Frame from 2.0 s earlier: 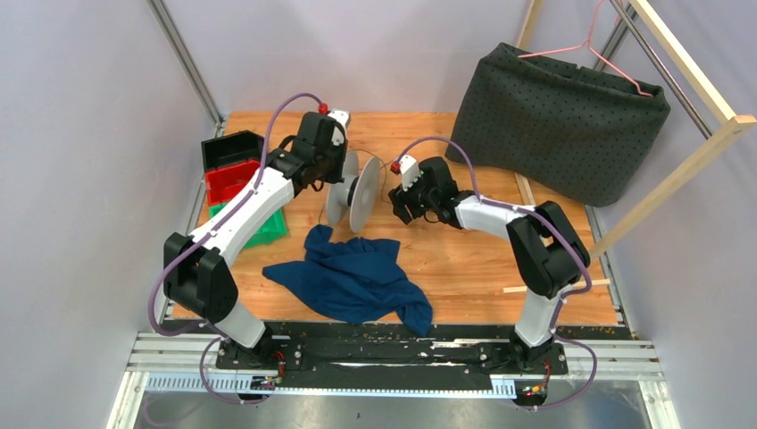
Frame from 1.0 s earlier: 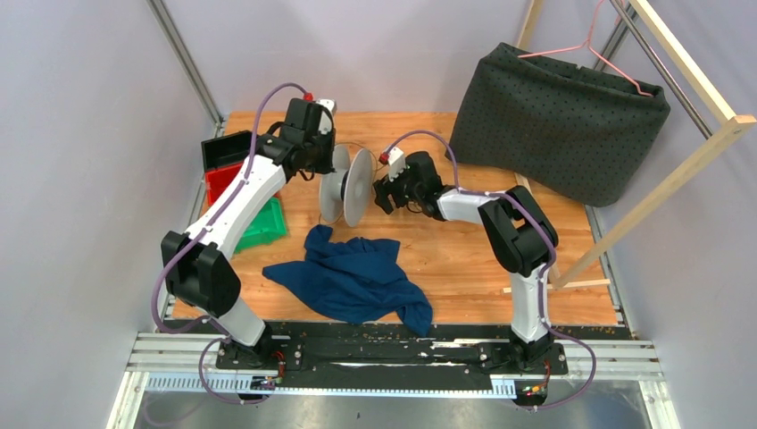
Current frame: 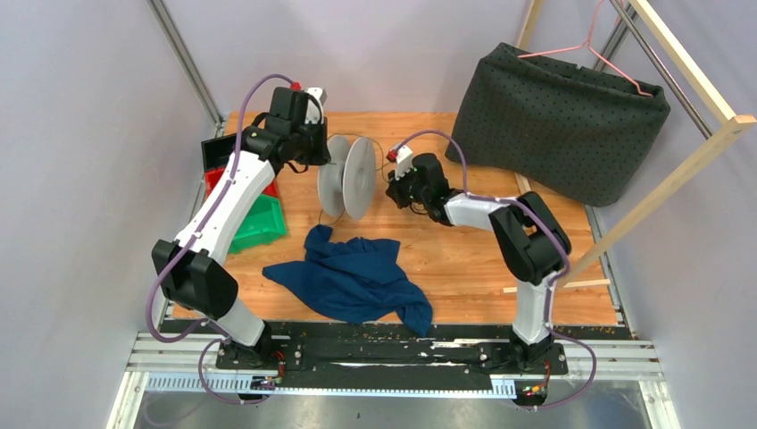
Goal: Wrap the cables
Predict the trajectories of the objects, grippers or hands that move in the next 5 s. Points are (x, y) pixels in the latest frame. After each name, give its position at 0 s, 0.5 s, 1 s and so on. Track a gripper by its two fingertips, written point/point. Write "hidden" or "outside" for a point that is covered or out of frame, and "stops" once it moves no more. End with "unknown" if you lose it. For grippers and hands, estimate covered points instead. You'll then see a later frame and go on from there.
white plastic spool: (348, 177) (343, 182) (351, 168) (351, 143) (353, 154) (356, 168) (359, 177) (356, 181) (351, 182) (348, 175) (340, 139)
thin dark cable: (362, 171) (409, 175) (406, 182) (383, 193) (377, 196) (377, 194) (377, 188) (382, 184) (383, 188) (378, 197) (359, 191)
robot's left gripper: (330, 158)/(330, 158) (328, 161)/(328, 161) (331, 150)/(331, 150) (325, 132)/(325, 132) (330, 136)/(330, 136) (333, 142)/(333, 142) (342, 142)/(343, 142) (350, 144)/(350, 144) (342, 155)/(342, 155) (333, 148)/(334, 148) (321, 112)/(322, 112)
robot's right gripper: (387, 192)/(387, 192) (427, 168)/(427, 168) (424, 184)/(424, 184) (400, 203)/(400, 203) (365, 195)/(365, 195) (351, 181)/(351, 181) (357, 141)/(357, 141) (378, 135)/(378, 135) (404, 127)/(409, 126) (413, 183)/(424, 178) (384, 211)/(396, 197)

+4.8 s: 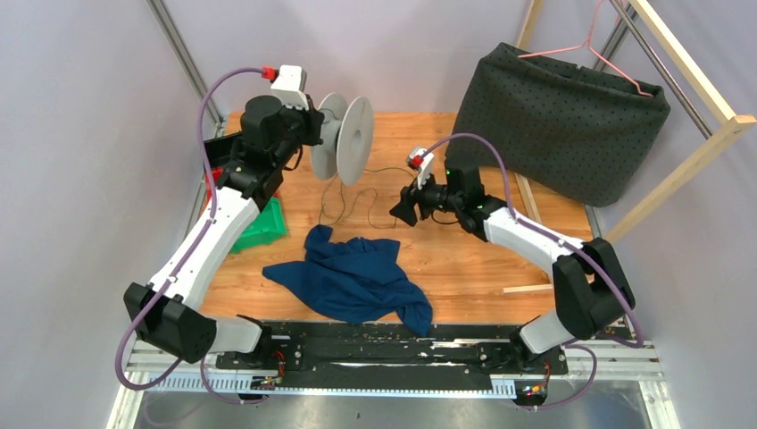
white plastic spool: (342, 139) (338, 140) (333, 140) (327, 139) (324, 146) (332, 164) (344, 187) (352, 190) (357, 155) (349, 112) (328, 75)
thin dark cable: (361, 191) (356, 193) (354, 192) (353, 190) (365, 190) (385, 183) (402, 170) (414, 180) (402, 191) (386, 187) (380, 173)
robot's left gripper: (323, 114)/(323, 114) (320, 114)/(320, 114) (315, 117)/(315, 117) (308, 118)/(308, 117) (301, 125)/(302, 125) (315, 133)/(315, 133) (340, 161)/(340, 161) (350, 161)/(350, 162) (338, 111)/(339, 111) (321, 85)/(322, 85) (288, 47)/(289, 47)
robot's right gripper: (390, 211)/(402, 196) (373, 204)/(388, 198) (357, 200)/(372, 199) (370, 207)/(370, 207) (380, 194)/(380, 194) (373, 136)/(373, 136) (401, 114)/(401, 114) (410, 156)/(410, 156) (402, 171)/(402, 171) (379, 159)/(383, 156) (378, 159)/(393, 146)

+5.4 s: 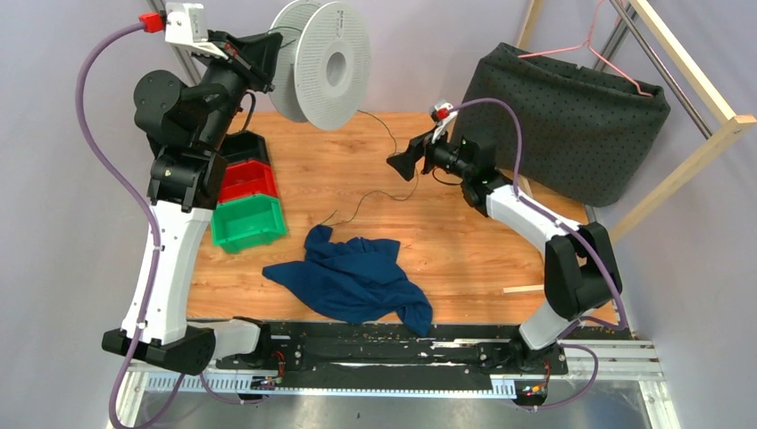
white plastic spool: (319, 64) (317, 63) (321, 70) (340, 120) (349, 161) (350, 179) (348, 137) (350, 109) (349, 97) (344, 90) (347, 104)
thin dark cable: (377, 171) (377, 170) (349, 175) (354, 181) (373, 177) (390, 171) (388, 187) (377, 169) (377, 166) (382, 165) (375, 180)
robot's left gripper: (278, 32)/(278, 32) (277, 28)/(278, 28) (277, 35)/(277, 35) (330, 88)/(330, 88) (351, 135)/(351, 135) (357, 141)/(357, 142) (339, 88)/(340, 88) (331, 62)/(332, 62) (327, 51)/(327, 51) (315, 44)/(316, 44) (321, 69)/(321, 68)
robot's right gripper: (387, 159)/(408, 142) (381, 159)/(393, 150) (361, 200)/(361, 200) (352, 157)/(352, 157) (378, 119)/(378, 119) (403, 142)/(407, 136) (401, 163)/(419, 146) (403, 169)/(423, 153) (400, 169)/(422, 164) (406, 169)/(406, 169) (386, 197)/(386, 197)

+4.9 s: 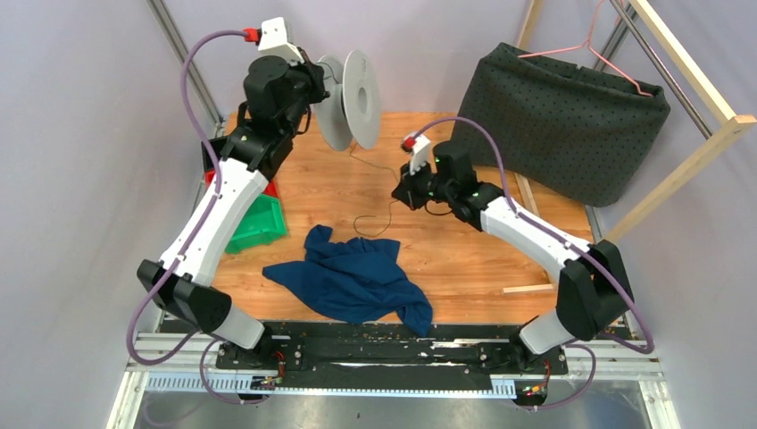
white plastic spool: (347, 101) (349, 138) (351, 182) (353, 190) (354, 195) (352, 200) (348, 203) (346, 201) (348, 163) (349, 112) (342, 80)
thin dark cable: (375, 180) (371, 178) (363, 179) (372, 172) (383, 177) (389, 195) (388, 195) (386, 197) (377, 188) (363, 147) (347, 128)
robot's left gripper: (320, 67)/(321, 67) (330, 109)/(331, 109) (344, 147)/(345, 147) (348, 157)/(348, 157) (352, 161)/(352, 161) (349, 167)/(349, 168) (345, 175)/(347, 176) (344, 175)/(345, 175) (331, 139)/(331, 139) (323, 86)/(323, 86) (311, 62)/(311, 62)
robot's right gripper: (393, 194)/(393, 194) (369, 165)/(369, 165) (369, 159)/(369, 159) (379, 140)/(379, 140) (405, 148)/(405, 148) (411, 181)/(411, 181) (410, 178)/(410, 178) (408, 179)/(408, 179) (399, 187)/(401, 186) (386, 180)/(398, 180) (387, 174)/(401, 176)

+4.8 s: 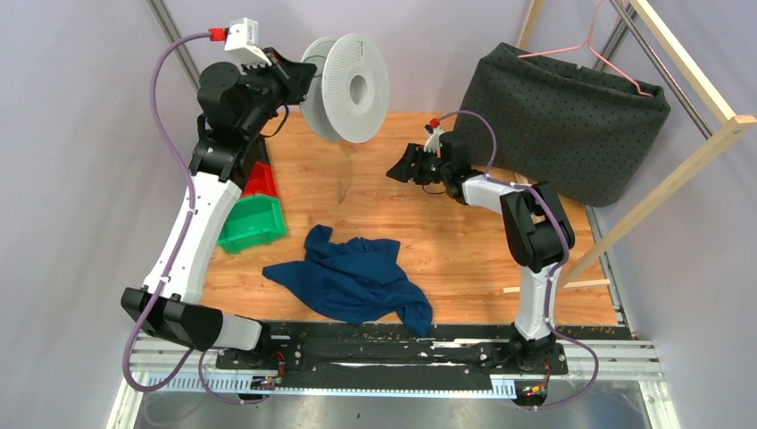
white plastic spool: (344, 88) (338, 68) (331, 53) (325, 45) (329, 42) (322, 48) (333, 91) (345, 138) (351, 170) (350, 159) (364, 146)
thin dark cable: (342, 136) (356, 114) (344, 102) (338, 95) (345, 92) (338, 106) (340, 124) (351, 134) (364, 138) (355, 142) (366, 137)
robot's left gripper: (313, 64)/(313, 64) (302, 45)/(302, 44) (295, 29)/(295, 29) (286, 17)/(286, 17) (293, 14)/(293, 14) (284, 21)/(284, 21) (319, 72)/(319, 72) (337, 112)/(337, 112) (347, 142)/(348, 142) (348, 127)/(349, 127) (353, 108)/(353, 108)
robot's right gripper: (387, 173)/(401, 175) (386, 177)/(399, 178) (378, 170)/(391, 168) (365, 158)/(379, 153) (356, 155)/(365, 152) (363, 171)/(363, 171) (350, 165)/(350, 165) (364, 139)/(364, 139) (381, 127)/(381, 127) (396, 161)/(396, 161) (408, 160)/(408, 160)

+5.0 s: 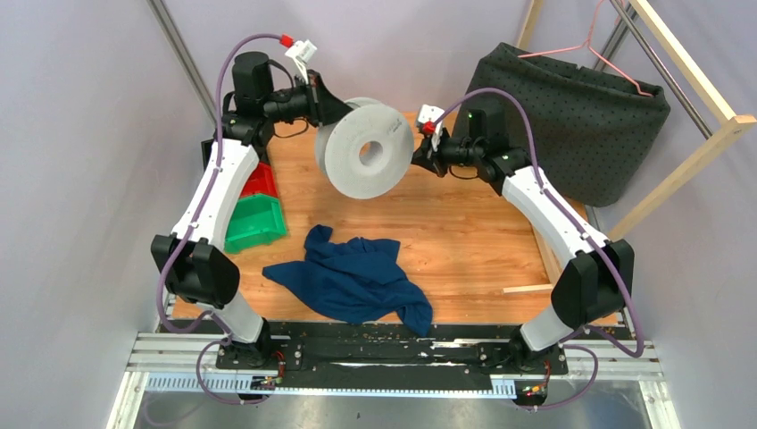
white plastic spool: (364, 147) (361, 123) (357, 110) (349, 94) (342, 98) (345, 87) (355, 92) (357, 87) (355, 91) (360, 99) (369, 129)
thin dark cable: (365, 137) (367, 127) (364, 116) (363, 106) (355, 106) (350, 101) (357, 100) (357, 94) (355, 96) (362, 101) (372, 132)
robot's left gripper: (354, 111)/(354, 111) (341, 90)/(342, 90) (334, 82)/(334, 82) (319, 65)/(319, 65) (306, 80)/(306, 80) (308, 78)/(308, 77) (318, 87)/(318, 86) (319, 84)/(319, 84) (318, 88)/(318, 88) (324, 93)/(324, 93) (339, 112)/(339, 112)
robot's right gripper: (408, 160)/(408, 160) (405, 141)/(405, 141) (397, 140)/(398, 141) (398, 131)/(398, 131) (389, 124)/(389, 124) (368, 129)/(368, 129) (361, 119)/(361, 119) (361, 111)/(360, 114) (372, 121)/(369, 132) (389, 157)/(386, 172) (412, 164)/(425, 172)

